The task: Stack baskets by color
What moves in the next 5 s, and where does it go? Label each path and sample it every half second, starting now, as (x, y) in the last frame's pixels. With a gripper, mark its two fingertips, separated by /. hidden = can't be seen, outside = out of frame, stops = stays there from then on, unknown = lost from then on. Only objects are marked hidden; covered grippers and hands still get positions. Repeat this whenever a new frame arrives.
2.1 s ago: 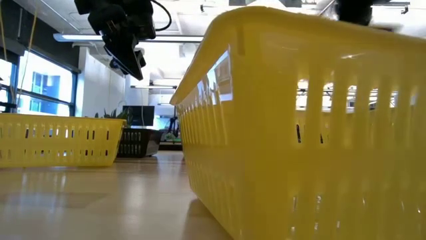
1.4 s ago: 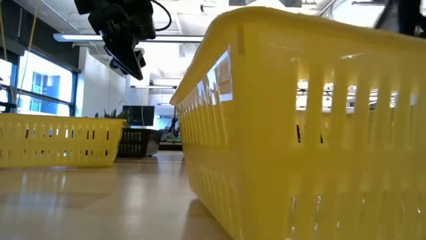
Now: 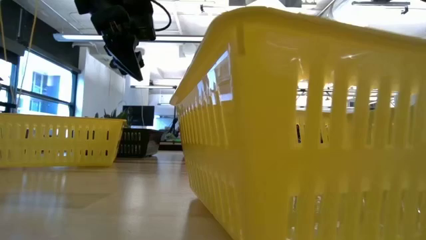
black plastic basket: (133, 143) (133, 143) (133, 143) (133, 143) (133, 143) (133, 143) (137, 138) (143, 117) (156, 89) (176, 79) (191, 71)
robot's left gripper: (140, 80)/(139, 76) (140, 83)/(139, 81) (138, 88)/(137, 86) (138, 105)/(135, 106) (131, 129)/(127, 130) (127, 137)/(125, 137) (131, 134)/(131, 134) (140, 107)/(140, 107) (163, 76)/(163, 76) (179, 64)/(179, 64) (177, 61)/(177, 61)
robot's right gripper: outside outside outside (398, 96)/(397, 98) (390, 97)/(389, 99) (389, 96)/(387, 98) (382, 93)/(381, 96) (364, 85)/(365, 90) (324, 69)/(325, 75) (260, 38)/(263, 45) (243, 27)/(246, 30)

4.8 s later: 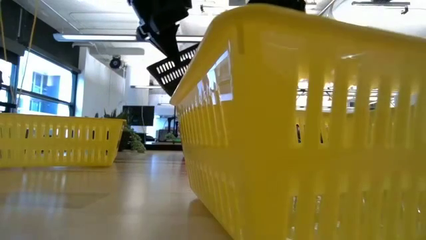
black plastic basket: (188, 73) (196, 67) (199, 64) (201, 66) (203, 68) (210, 71) hidden hidden hidden hidden hidden
robot's left gripper: (178, 62)/(178, 62) (181, 57)/(181, 57) (183, 55)/(183, 55) (190, 59)/(190, 59) (191, 60)/(191, 60) (193, 61)/(196, 62) (212, 49)/(214, 47) (207, 49)/(208, 47) stops
robot's right gripper: (245, 20)/(248, 25) (238, 42)/(240, 42) (222, 39)/(228, 40) (220, 62)/(228, 64) (228, 74)/(228, 74) (238, 84)/(238, 84) (257, 88)/(257, 88) (288, 77)/(288, 77) (322, 70)/(322, 70) (354, 72)/(354, 72) (379, 64)/(379, 64)

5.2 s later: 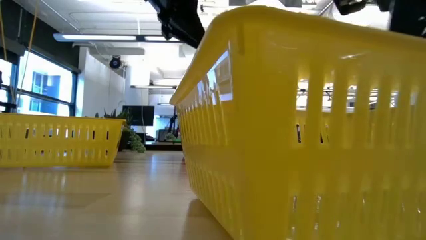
robot's left gripper: (205, 50)/(207, 47) (204, 51)/(208, 47) (204, 51)/(208, 47) (204, 51)/(208, 46) (205, 50)/(208, 45) (205, 50)/(208, 45) (205, 51)/(208, 45) (205, 50)/(208, 46) (205, 51)/(207, 48) (197, 56)/(197, 55) (197, 56)/(198, 55)
robot's right gripper: (393, 53)/(393, 53) outside outside outside outside outside outside outside/(423, 101) outside outside outside

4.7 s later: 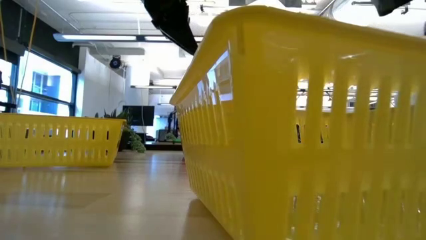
robot's left gripper: (197, 56)/(197, 55) (197, 56)/(198, 55) (197, 56)/(198, 55) (197, 56)/(198, 55) (197, 56)/(198, 55) (196, 57)/(196, 56) (192, 60)/(192, 59) (185, 64)/(183, 63) (164, 72)/(161, 69) (140, 69)/(134, 65) (121, 52)/(116, 47)
robot's right gripper: outside outside outside outside outside outside outside outside (382, 103)/(378, 103) (342, 108)/(336, 108) (339, 122)/(332, 121)

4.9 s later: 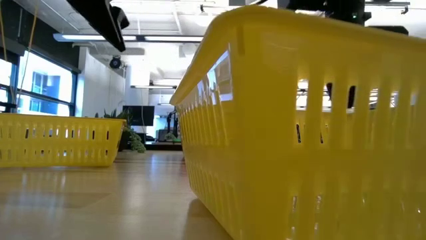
yellow plastic basket: (310, 133) (310, 133) (310, 133) (310, 133) (310, 133) (310, 133) (310, 133) (310, 133) (310, 133) (328, 142) (333, 145)
yellow plastic basket: hidden hidden hidden hidden (296, 73) (276, 37) (286, 28) (310, 17) (336, 17) (336, 44) (333, 63)
robot's left gripper: (124, 52)/(119, 46) (120, 49)/(114, 44) (119, 49)/(114, 44) (110, 55)/(105, 50) (108, 55)/(103, 50) (105, 56)/(99, 50) (101, 55)/(95, 49) stops
robot's right gripper: (339, 119)/(331, 118) (346, 146)/(338, 144) (346, 147)/(345, 147) (341, 122)/(341, 122) (291, 70)/(291, 70) (261, 23)/(261, 23) outside (273, 9)/(273, 9) (283, 38)/(283, 38) (296, 96)/(296, 96) (287, 109)/(287, 109)

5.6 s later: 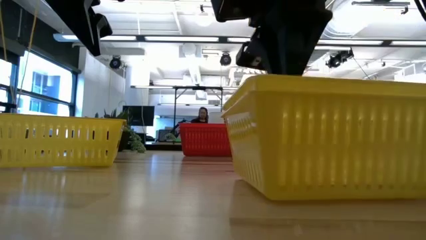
yellow plastic basket: (55, 141) (55, 141) (55, 141) (55, 141) (55, 141) (55, 141) (67, 137) (115, 117) (166, 93) (172, 85) (182, 75)
robot's left gripper: (98, 56)/(92, 49) (102, 57)/(97, 51) (95, 78)/(92, 75) (87, 104)/(84, 102) (83, 114)/(79, 113) (75, 138)/(70, 139) (84, 139)/(83, 139) (125, 117)/(125, 117) (158, 88)/(158, 88) (161, 78)/(161, 78) (169, 68)/(169, 68)
robot's right gripper: (288, 109)/(281, 113) (266, 100)/(260, 104) (245, 70)/(243, 74) (246, 74)/(245, 77) (244, 79)/(244, 81) (244, 79)/(244, 82) (245, 80)/(244, 82) (252, 67)/(251, 70) (228, 59)/(229, 61) (202, 51)/(205, 53) (194, 53)/(201, 56)

